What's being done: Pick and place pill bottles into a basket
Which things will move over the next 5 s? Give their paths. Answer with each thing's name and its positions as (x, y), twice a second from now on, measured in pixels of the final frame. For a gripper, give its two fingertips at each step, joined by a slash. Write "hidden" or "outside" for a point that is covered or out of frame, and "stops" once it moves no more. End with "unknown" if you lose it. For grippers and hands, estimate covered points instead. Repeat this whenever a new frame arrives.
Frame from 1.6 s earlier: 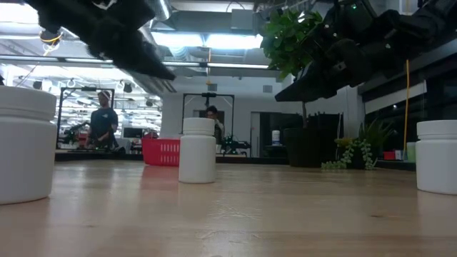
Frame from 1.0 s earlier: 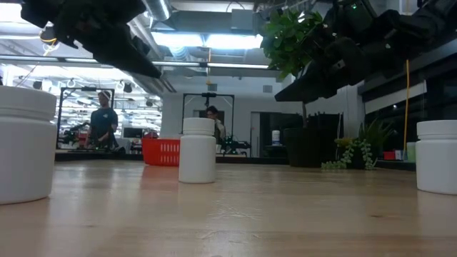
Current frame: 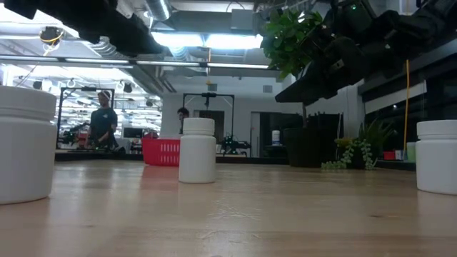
white pill bottle: (15, 145) (15, 145) (15, 145) (15, 145) (15, 145) (15, 145) (15, 145) (17, 145) (28, 126) (46, 95) (65, 64)
robot's left gripper: (162, 51)/(144, 38) (146, 32)/(127, 9) (112, 24)/outside (92, 9)/outside (61, 83)/(11, 66) (49, 99)/(7, 89) (43, 116)/outside (46, 118)/(3, 118) (43, 117)/(13, 117) (47, 84)/(17, 75) (72, 41)/(50, 26)

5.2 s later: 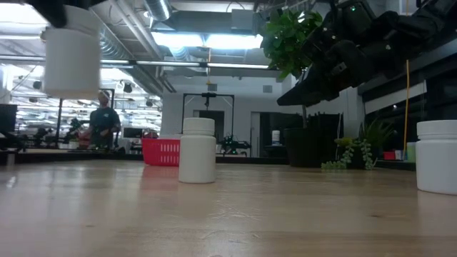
white pill bottle: (72, 52) (109, 72) (142, 89) (158, 96) (161, 113) (162, 130) (164, 141) (165, 145) (165, 145) (165, 147) (166, 149)
robot's left gripper: (86, 43)/(66, 30) (137, 38)/(127, 29) (147, 77)/(141, 73) (156, 90)/(155, 88) (159, 101)/(159, 100) (162, 120)/(163, 121) (161, 129)/(162, 130) (164, 132)/(166, 133) (164, 132)/(165, 133) (162, 135)/(164, 137) (164, 136)/(166, 137)

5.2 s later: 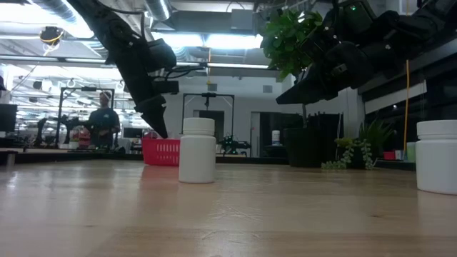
robot's left gripper: (164, 136)/(166, 137) (164, 136)/(166, 137) (167, 133)/(169, 135) (172, 129)/(174, 131) (175, 93)/(174, 91) (155, 70)/(155, 70) (149, 44)/(149, 44) (149, 41)/(148, 41) (155, 40)/(154, 40) (155, 43)/(154, 43) (154, 43)/(154, 43)
robot's right gripper: (278, 102)/(278, 103) (278, 102)/(278, 102) (278, 102)/(278, 102) (278, 102)/(278, 102) (278, 103)/(278, 103) (294, 113)/(294, 113) (324, 68)/(324, 69) (395, 64)/(395, 65) outside outside outside

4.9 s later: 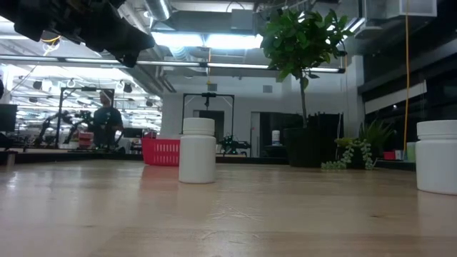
robot's right gripper: outside outside outside outside outside outside outside outside outside outside (451, 211)/(446, 195)

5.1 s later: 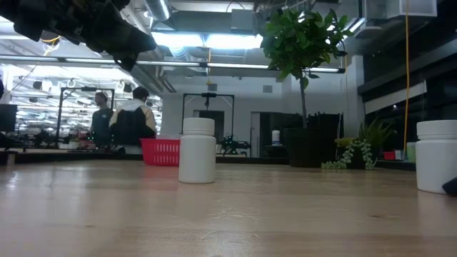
white pill bottle: (443, 157) (443, 157) (443, 157) (443, 157) (442, 157) (441, 153) (447, 137) (406, 106) (353, 72) (308, 54) (287, 55)
robot's left gripper: (156, 46)/(155, 45) (156, 46)/(155, 45) (156, 46)/(155, 44) (156, 46)/(155, 44) (156, 46)/(155, 44) (156, 46)/(155, 44) (157, 46)/(155, 44) (157, 46)/(155, 44) (157, 46)/(155, 44) (161, 53)/(160, 51) (164, 55)/(162, 52)
robot's right gripper: (449, 211)/(445, 194) (454, 212)/(448, 196) (453, 209)/(447, 192) (438, 205)/(437, 192) (427, 202)/(429, 190) (431, 202)/(431, 192) (446, 185)/(443, 178) (412, 134)/(407, 133) (349, 86)/(340, 95) (296, 69)/(289, 77) (279, 67)/(273, 74)

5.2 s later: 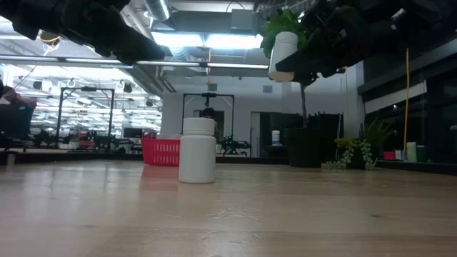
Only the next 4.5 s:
white pill bottle: (283, 56) (282, 60) (274, 64) (254, 68) (254, 68) (253, 67) (249, 64) (244, 60) stops
robot's left gripper: (165, 56)/(160, 50) (165, 59)/(157, 47) (186, 58)/(182, 47) (207, 71)/(210, 62) (225, 69)/(229, 58) (244, 61)/(248, 48) (250, 60)/(253, 47) (249, 57)/(251, 45) (245, 55)/(247, 41) (244, 56)/(247, 44)
robot's right gripper: (277, 70)/(271, 77) (275, 73)/(270, 79) (265, 79)/(261, 85) (247, 83)/(244, 89) (248, 85)/(244, 89) (247, 83)/(243, 87) (244, 77)/(240, 82) (237, 77)/(234, 81) stops

